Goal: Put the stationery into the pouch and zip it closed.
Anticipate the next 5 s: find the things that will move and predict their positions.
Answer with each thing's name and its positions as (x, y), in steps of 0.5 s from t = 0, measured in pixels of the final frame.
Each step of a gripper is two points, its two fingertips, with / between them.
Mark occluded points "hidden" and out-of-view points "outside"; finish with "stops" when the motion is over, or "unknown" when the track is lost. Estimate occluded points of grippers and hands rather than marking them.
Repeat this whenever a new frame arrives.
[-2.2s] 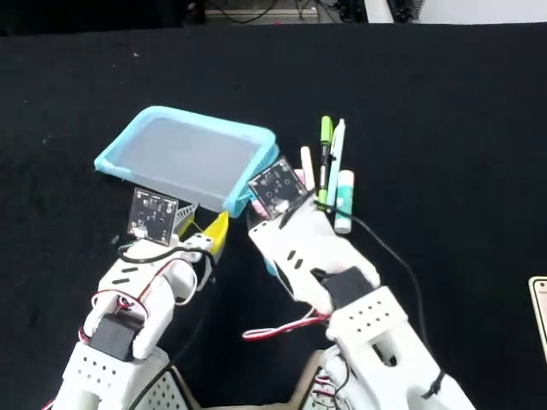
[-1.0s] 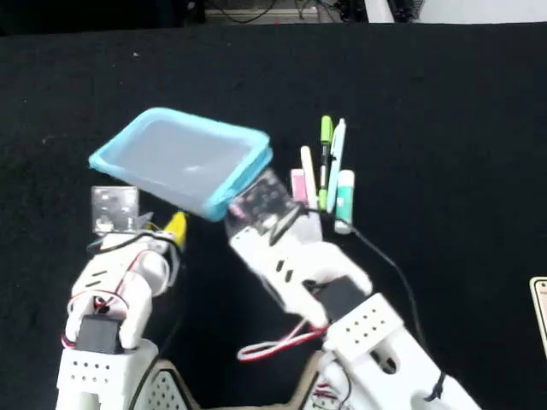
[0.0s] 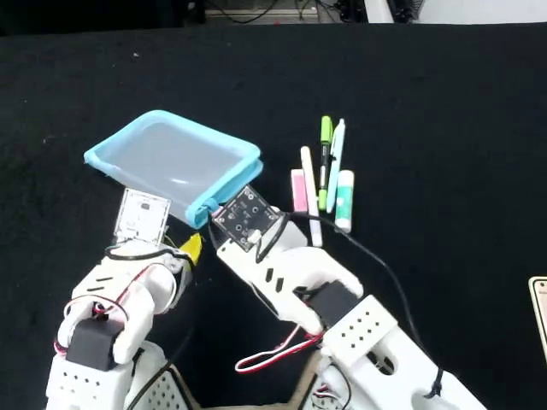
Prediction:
blue mesh zipper pouch: (175, 167) (171, 159) (193, 155) (241, 156) (233, 155) (231, 153) (230, 152) (229, 150) (220, 149) (194, 155) (187, 160)
left gripper: (168, 225)/(199, 233) (162, 211)/(193, 217) (158, 205)/(174, 208) (130, 206)/(136, 206) (163, 211)/(192, 213) (170, 203)/(199, 208) (172, 199)/(202, 204) (173, 194)/(201, 200) (167, 193)/(174, 195) (131, 199)/(139, 200) (123, 196)/(131, 197)
right gripper: (209, 214)/(217, 208) (209, 214)/(217, 208) (222, 207)/(229, 201) (250, 190)/(257, 185) (232, 202)/(240, 196) (231, 202)/(239, 196) (231, 202)/(238, 196) (231, 202)/(238, 196) (233, 202)/(241, 196) (248, 199)/(256, 193) (268, 189)/(276, 183)

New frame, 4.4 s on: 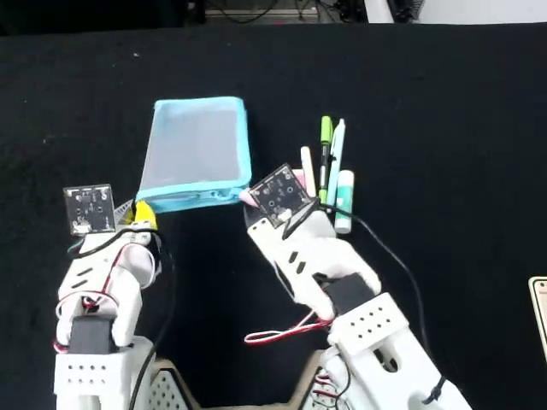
blue mesh zipper pouch: (196, 155) (188, 159) (187, 163) (194, 168) (202, 173) (201, 176) (197, 177) (195, 179) stops
left gripper: (132, 200)/(140, 201) (124, 197)/(132, 198) (126, 194)/(133, 195) (141, 193)/(148, 195) (157, 192)/(163, 194) (156, 196)/(162, 198) (152, 201)/(157, 202) (149, 204)/(155, 206) stops
right gripper: (244, 201)/(252, 195) (264, 191)/(272, 185) (277, 185)/(285, 179) (280, 186)/(287, 179) (282, 186)/(290, 179) (286, 186)/(293, 180) (290, 187)/(297, 180) (292, 190)/(299, 183) (303, 191)/(309, 184) (292, 207)/(299, 201) (296, 215)/(308, 210)

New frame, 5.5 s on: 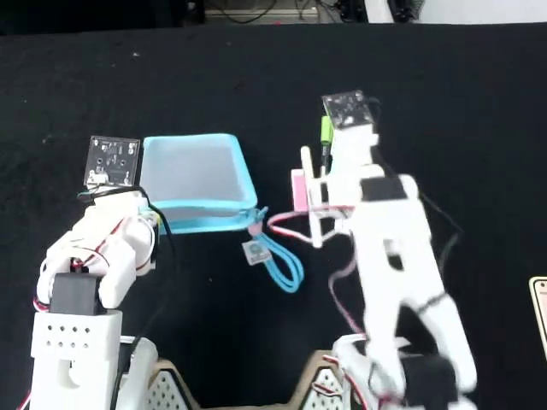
pink eraser: (299, 192) (299, 192) (299, 192) (299, 192) (299, 192) (301, 192) (327, 195) (360, 199) (385, 220) (411, 241) (425, 253)
right gripper: (320, 208)/(342, 207) (294, 198)/(317, 195) (290, 195)/(314, 190) (290, 194)/(315, 190) (287, 197)/(312, 192) (292, 195)/(309, 192) (320, 197)/(335, 195) (353, 199)/(368, 199) (379, 217)/(393, 219) (404, 236)/(419, 240) (418, 245)/(433, 251)

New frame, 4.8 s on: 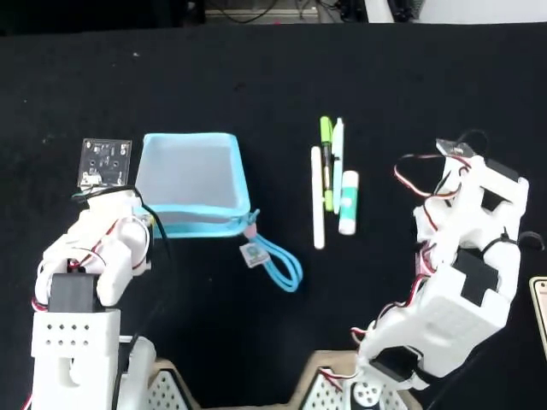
blue mesh zipper pouch: (191, 185) (191, 185) (191, 185) (191, 185) (191, 185) (196, 188) (218, 198) (224, 190) (216, 184) stops
pink eraser: (426, 254) (424, 251) (417, 254) (417, 251) (422, 236) hidden (260, 211) (229, 213) (193, 244) (198, 218) (205, 207)
left gripper: (142, 209)/(148, 211) (142, 209)/(148, 211) (142, 209)/(148, 211) (142, 209)/(148, 211) (142, 209)/(148, 211) (147, 210)/(153, 211) (168, 209)/(174, 212) (167, 202)/(173, 204) (154, 196)/(160, 198) stops
right gripper: (420, 247)/(434, 252) (416, 243)/(431, 249) (409, 245)/(429, 251) (410, 244)/(425, 248) (402, 220)/(416, 223) (328, 192)/(344, 188) (243, 206)/(262, 189) (214, 218)/(230, 197) (178, 249)/(192, 229) (186, 224)/(202, 205) (194, 213)/(209, 194)

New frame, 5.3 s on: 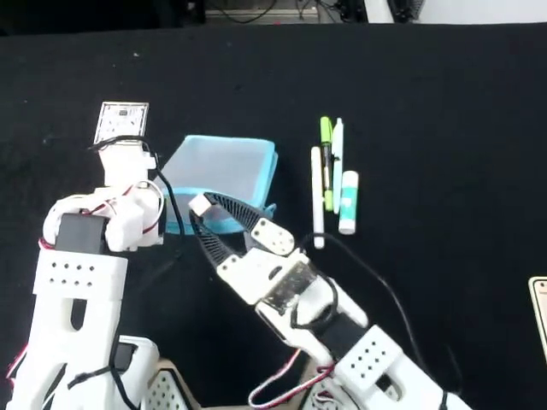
pink eraser: (202, 206) (205, 209) (208, 213) (204, 195) (198, 171) (194, 157) stops
green and white glue stick: (349, 202) (349, 202) (349, 202) (349, 202) (349, 202) (349, 202) (349, 202) (349, 202) (349, 202) (352, 195) (358, 183)
right gripper: (191, 211)/(206, 194) (199, 218)/(220, 193) (207, 224)/(233, 193) (218, 222)/(246, 191) (229, 218)/(260, 188) (257, 208)/(289, 184) (309, 187)/(344, 180) (341, 177)/(373, 179) (340, 184)/(366, 186) (342, 181)/(366, 183) (346, 172)/(370, 174)

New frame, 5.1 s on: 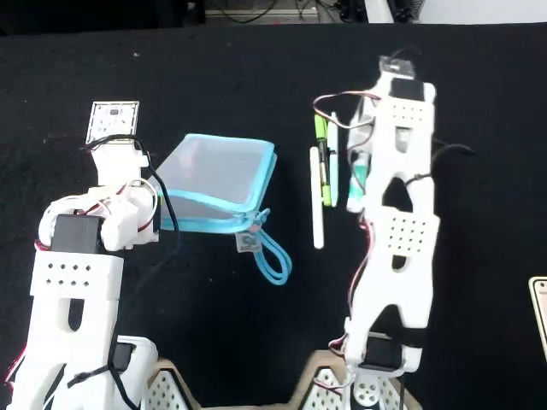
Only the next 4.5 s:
green and white glue stick: (359, 181) (365, 179) (363, 182) (349, 184) (328, 184) (307, 184) (285, 184) (241, 207) (197, 229) (200, 217)
right gripper: (347, 170)/(371, 173) (355, 169)/(376, 173) (356, 169)/(373, 172) (342, 170)/(359, 172) (319, 175)/(338, 171) (296, 180)/(317, 171) (273, 185)/(296, 171) (228, 213)/(249, 194) (184, 241)/(202, 217) (189, 228)/(208, 205)

